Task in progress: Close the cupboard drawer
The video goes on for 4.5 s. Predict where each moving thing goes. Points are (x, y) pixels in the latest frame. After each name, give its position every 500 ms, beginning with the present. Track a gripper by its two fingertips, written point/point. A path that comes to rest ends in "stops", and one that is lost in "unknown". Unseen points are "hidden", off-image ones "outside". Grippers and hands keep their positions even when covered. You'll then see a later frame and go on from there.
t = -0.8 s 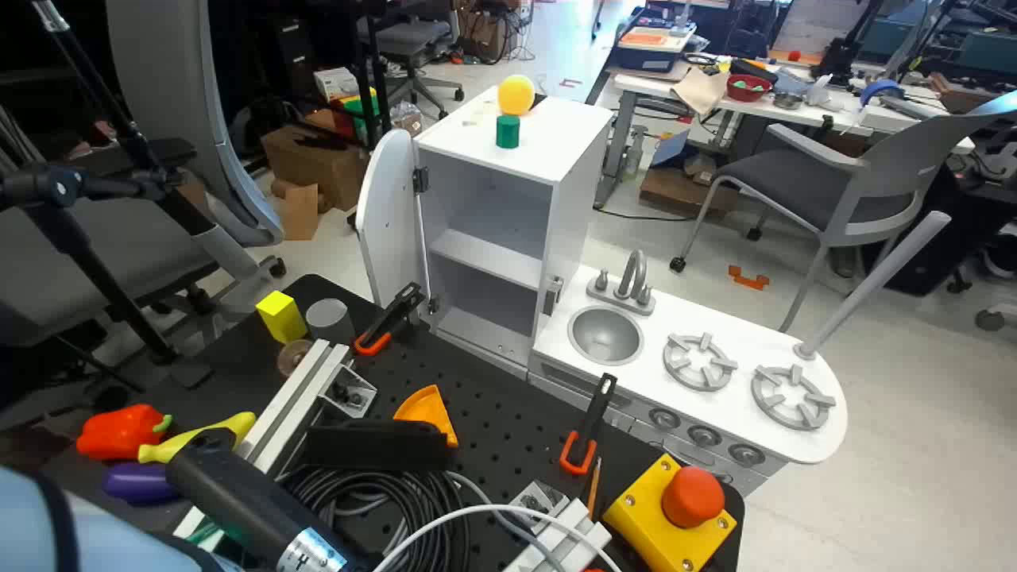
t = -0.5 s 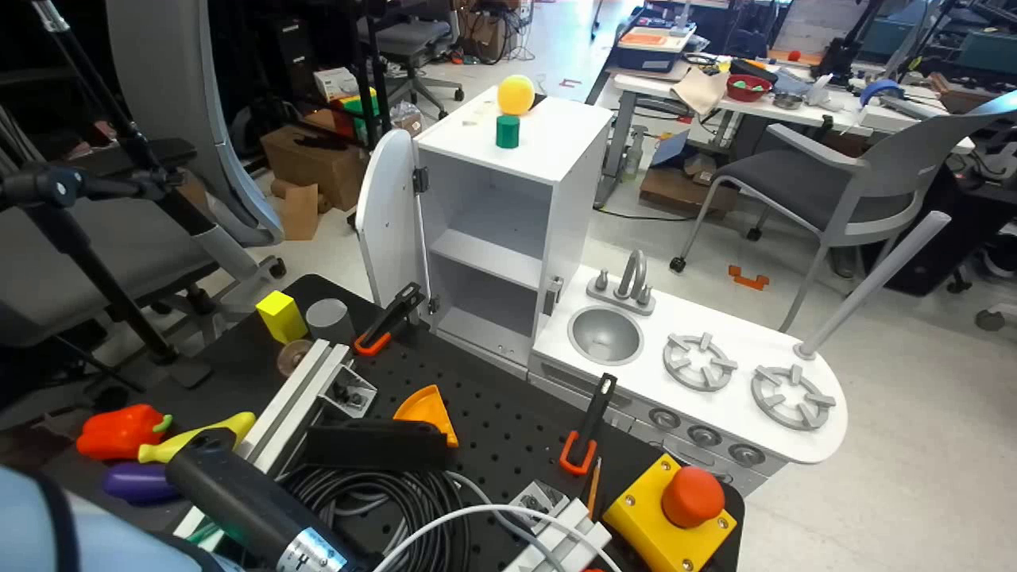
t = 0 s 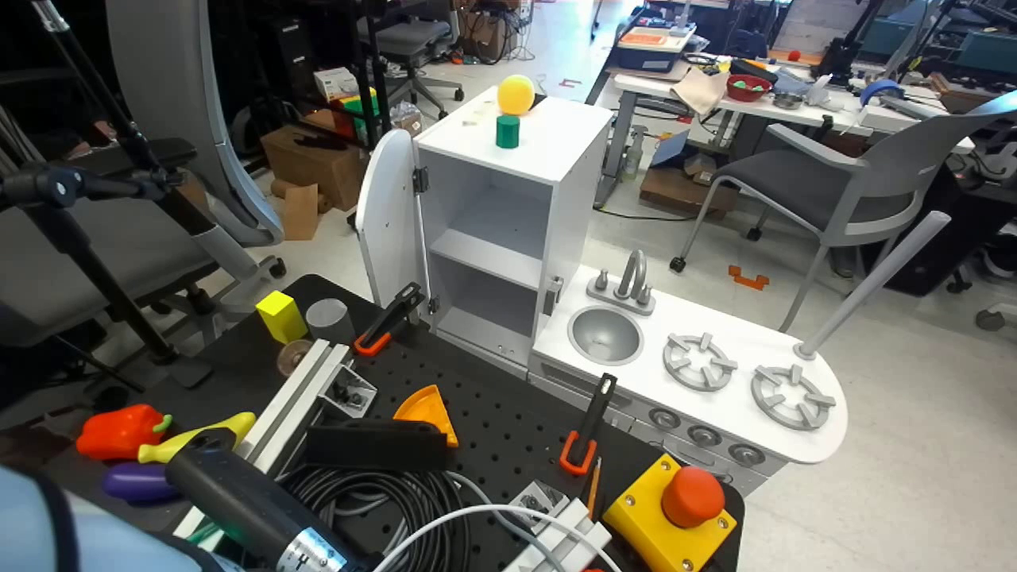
white toy cupboard door: (391, 227) (391, 227) (391, 227) (391, 227) (402, 234) (435, 245) (470, 253) (481, 249) stops
gripper: (380, 15)/outside (376, 20)/outside (321, 93)/(282, 54) (322, 179)/(319, 151) (341, 222)/(352, 202) (387, 222)/(401, 206) (458, 194)/(465, 176) (519, 170)/(519, 146) (498, 145)/(500, 118) (441, 39)/outside

